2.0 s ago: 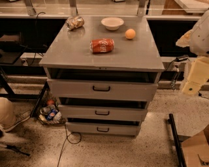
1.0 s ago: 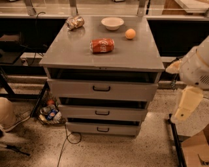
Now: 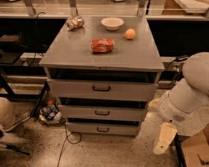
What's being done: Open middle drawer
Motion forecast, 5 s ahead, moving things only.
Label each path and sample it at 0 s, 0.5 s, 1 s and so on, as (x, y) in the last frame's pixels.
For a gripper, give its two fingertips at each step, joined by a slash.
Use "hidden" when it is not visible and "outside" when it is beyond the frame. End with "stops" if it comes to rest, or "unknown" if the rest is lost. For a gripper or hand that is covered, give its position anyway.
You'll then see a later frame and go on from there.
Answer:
robot gripper: (149, 104)/(157, 152) (143, 110)/(148, 155) (137, 114)/(141, 155) (134, 115)/(136, 154) (132, 113)/(132, 149) (132, 111)/(130, 146) (130, 109)/(129, 143) (129, 106)/(130, 138) (126, 105)/(129, 135) (123, 104)/(126, 132) (121, 104)/(122, 129)

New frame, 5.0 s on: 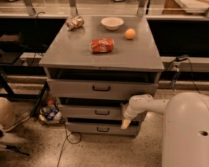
gray drawer with black handle: (103, 109) (103, 110) (103, 112) (102, 113) (102, 114) (102, 114) (102, 114) (102, 114) (102, 115) (102, 117) (102, 120)
robot gripper: (121, 104)/(122, 129) (121, 108)/(121, 125) (121, 111)/(120, 122) (121, 113)/(120, 124) (121, 115)/(120, 126) (121, 114)/(120, 126) (121, 114)/(120, 126) (122, 111)/(123, 136) (122, 111)/(124, 142) (122, 118)/(123, 140) (123, 124)/(123, 141)

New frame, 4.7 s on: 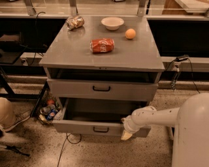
gray drawer with black handle: (102, 118) (102, 121) (102, 124) (102, 124) (102, 124) (102, 124) (102, 124) (102, 124) (101, 125) (101, 126) (101, 128)
robot gripper: (121, 120)/(122, 139) (123, 126)/(123, 142) (125, 133)/(124, 145) (125, 133)/(124, 145) (125, 133)/(124, 145) (126, 132)/(126, 148) (130, 129)/(130, 157) (132, 129)/(131, 161) (131, 134)/(130, 157) (130, 138)/(129, 152) (131, 141)/(130, 153)

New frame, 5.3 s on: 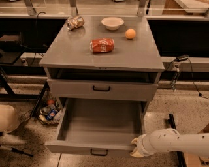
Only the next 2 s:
robot gripper: (131, 143)/(130, 154) (131, 143)/(130, 154) (134, 137)/(133, 155) (139, 129)/(138, 157) (144, 120)/(142, 159)

